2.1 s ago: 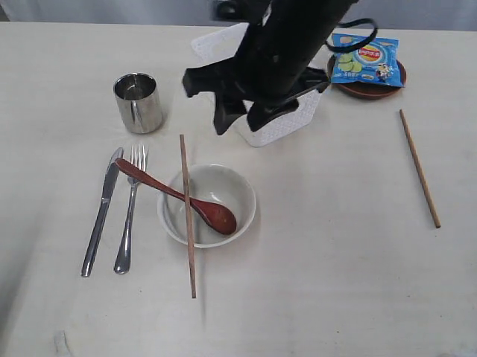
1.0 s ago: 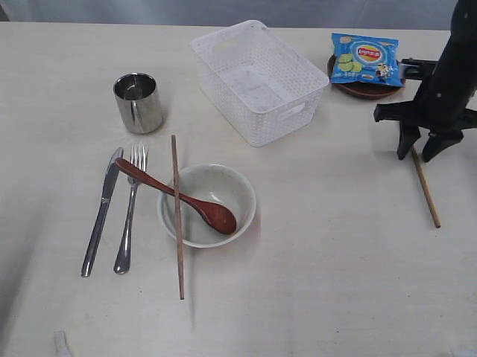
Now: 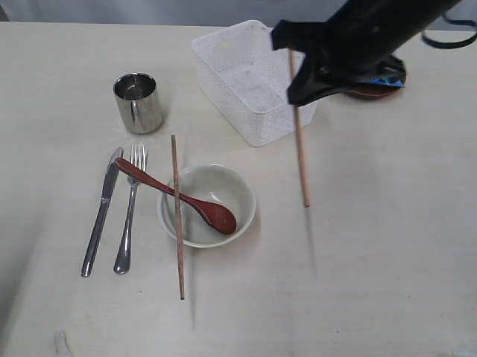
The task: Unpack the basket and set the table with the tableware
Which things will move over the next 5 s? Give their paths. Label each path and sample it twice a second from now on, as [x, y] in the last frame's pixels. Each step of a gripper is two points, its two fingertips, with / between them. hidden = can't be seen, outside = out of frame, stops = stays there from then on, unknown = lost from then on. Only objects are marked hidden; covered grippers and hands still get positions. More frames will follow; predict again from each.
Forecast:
wooden chopstick: [297, 126] [258, 157] [218, 187] [195, 208] [195, 213] [194, 214] [193, 215] [193, 215] [193, 215] [190, 216] [186, 216]
robot's right gripper: [286, 101]/[290, 102] [190, 180]/[194, 181] [188, 181]/[192, 182] [187, 182]/[192, 183] [188, 191]/[192, 192] [186, 192]/[195, 194] [157, 184]/[185, 190] [166, 181]/[177, 182] [217, 207]/[217, 207] [207, 231]/[207, 231] [197, 230]/[197, 230]

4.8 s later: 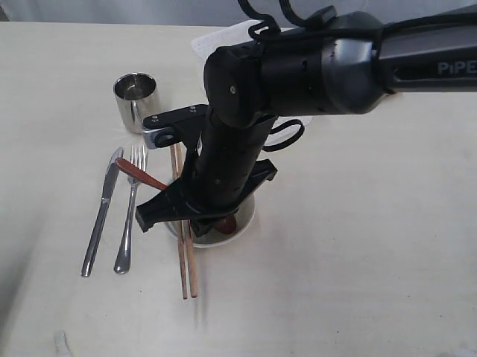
white plastic basket: [259, 83] [259, 83] [259, 83] [262, 75] [267, 62] hidden [471, 61] [408, 67] [346, 74] [349, 68] [365, 75]
blue chip bag: hidden hidden [366, 60] [366, 60] [366, 60] [366, 60] [366, 60] [311, 59] [250, 61] [221, 63] [221, 63]
brown wooden saucer: hidden hidden [367, 74] [367, 74] [367, 74] [367, 74] [367, 74] [312, 74] [251, 76] [220, 80] [220, 80]
robot's right gripper: [198, 230]/[198, 230] [199, 215]/[199, 215] [302, 52]/[302, 52] [216, 80]/[247, 70] [241, 99]/[242, 99] outside [468, 39]/[469, 39] [371, 83]/[372, 83] [294, 95]/[294, 95] [309, 75]/[310, 75] [320, 79]/[321, 79]

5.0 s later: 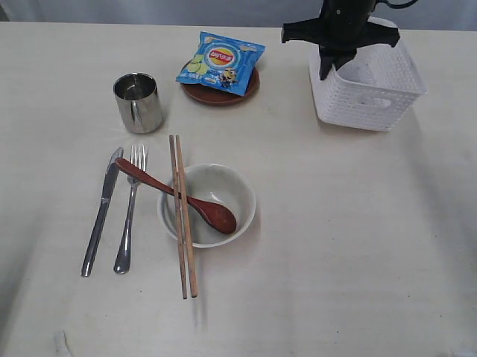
white plastic basket: [365, 75] [347, 82] [336, 85] [332, 85] stops
robot's right gripper: [320, 79]/[321, 79] [303, 82]/[304, 82] [275, 105]/[296, 107] [255, 103]/[283, 109] [266, 66]/[295, 73] outside outside outside outside outside outside

